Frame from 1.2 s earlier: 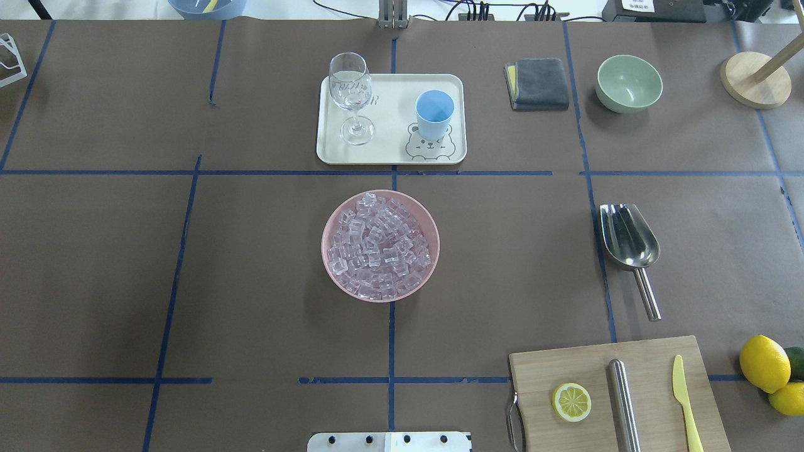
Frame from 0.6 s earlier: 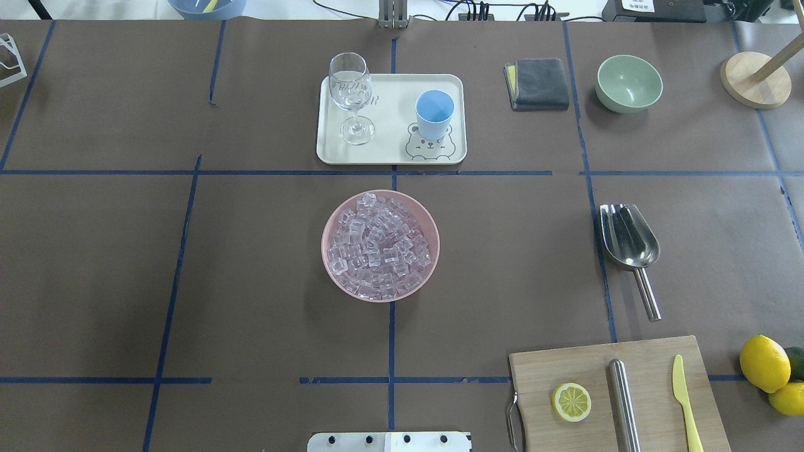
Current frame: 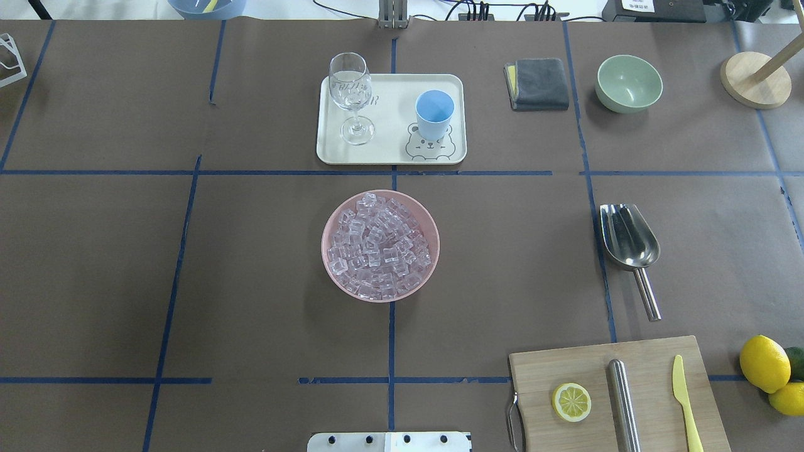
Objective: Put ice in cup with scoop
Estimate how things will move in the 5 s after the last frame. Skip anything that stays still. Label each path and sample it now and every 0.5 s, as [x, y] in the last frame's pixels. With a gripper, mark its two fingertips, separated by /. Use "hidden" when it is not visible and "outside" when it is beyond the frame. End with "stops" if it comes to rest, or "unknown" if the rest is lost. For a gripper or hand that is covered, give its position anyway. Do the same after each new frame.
robot's left gripper: outside outside [8, 95]/[37, 130] [194, 160]/[209, 197] [297, 217]/[310, 260] [307, 230]/[308, 278] [316, 232]/[319, 278] [330, 233]/[333, 278] stops
robot's right gripper: outside outside outside [756, 171]/[800, 160] [721, 171]/[766, 161] [715, 170]/[761, 160] [701, 177]/[746, 169] [669, 194]/[717, 188] [633, 251]/[684, 250] [620, 286]/[664, 283] [623, 295]/[657, 292]

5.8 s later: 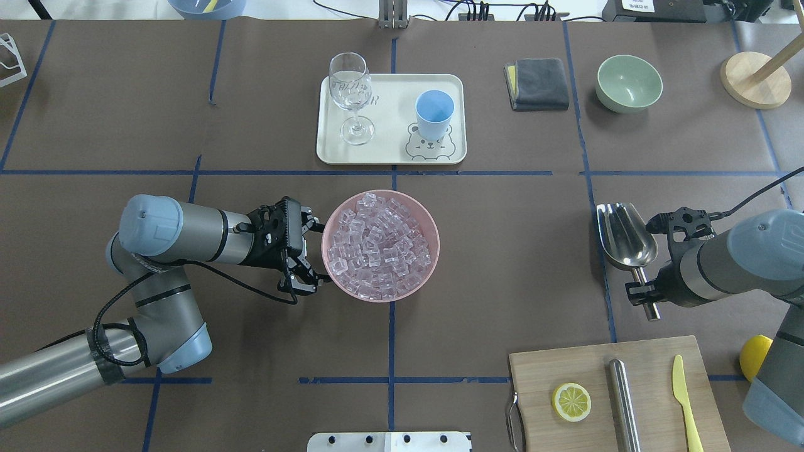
metal scoop: [629, 252] [608, 232] [586, 212] [558, 209] [524, 222] [499, 232] [447, 250] [434, 251] [423, 250] [407, 248] [398, 247]
robot's right gripper: [633, 300]/[644, 299] [631, 292]/[642, 291] [620, 261]/[629, 254] [613, 240]/[618, 229] [588, 246]/[593, 233] [547, 255]/[551, 242] [512, 259]/[516, 246] [498, 270]/[502, 257] [478, 267]/[482, 254] [455, 263]/[459, 251] [451, 265]/[455, 254]

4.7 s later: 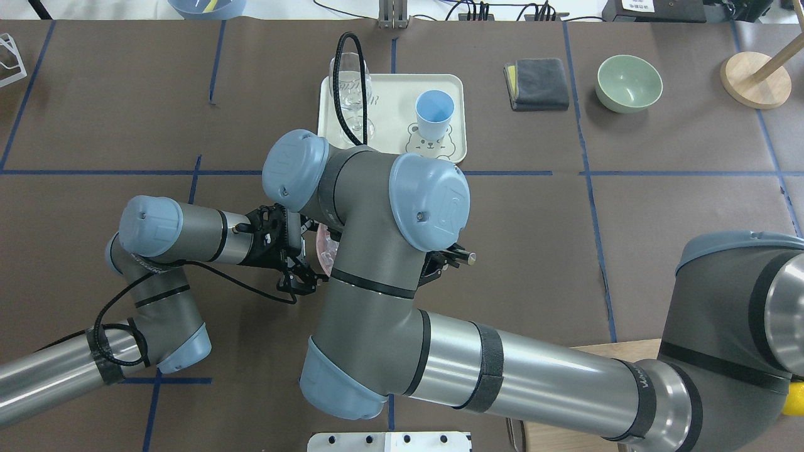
metal scoop: [401, 247] [396, 247] [396, 248] [399, 248] [395, 247] [394, 241] [412, 217] [447, 171] [459, 123] [473, 103] [490, 95]
small batch of clear ice cubes: hidden hidden hidden [372, 235] [370, 233] [375, 232] [396, 214] [431, 170] [444, 120] [453, 99] [464, 90]
robot's right gripper: [451, 264]/[455, 252] [455, 268]/[458, 256] [459, 273]/[463, 261] [457, 274]/[461, 263] [453, 273]/[457, 262] [452, 272]/[456, 261] [459, 259]/[464, 249] [492, 217]/[499, 208] [505, 165]/[513, 156] [510, 132]/[518, 123] [536, 128]/[543, 118]

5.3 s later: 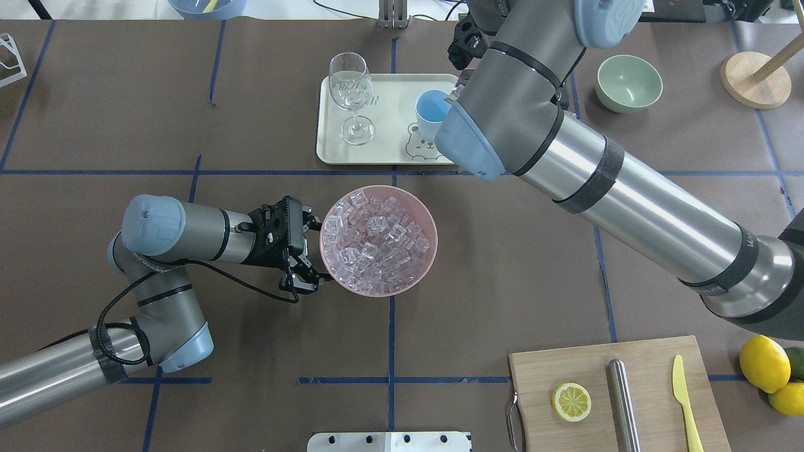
metal scoop: [499, 95] [505, 95] [505, 95] [506, 95] [507, 93] hidden [576, 92] [633, 135] [635, 176] [633, 225] [630, 237]
robot's right gripper: [547, 126]/[554, 116] [556, 125]/[562, 114] [556, 123]/[562, 112] [555, 122]/[561, 112] [559, 120]/[565, 109] [571, 108]/[581, 99] [596, 143]/[608, 138] [643, 197]/[657, 196] [644, 243]/[656, 244] [627, 286]/[639, 286] [624, 296]/[636, 296]

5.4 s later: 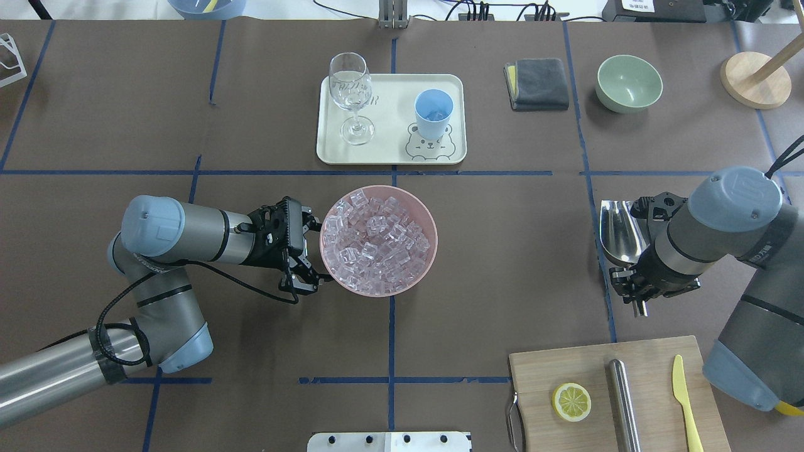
robot's left gripper: [329, 232]/[332, 277] [329, 233]/[332, 277] [329, 233]/[332, 278] [326, 230]/[329, 275] [303, 202]/[309, 246] [239, 156]/[251, 197] [125, 107]/[149, 142] outside outside outside outside
robot's right gripper: [624, 298]/[636, 299] [618, 302]/[630, 303] [611, 300]/[634, 301] [615, 266]/[665, 265] [681, 219]/[730, 204] [787, 198]/outside outside outside outside outside outside

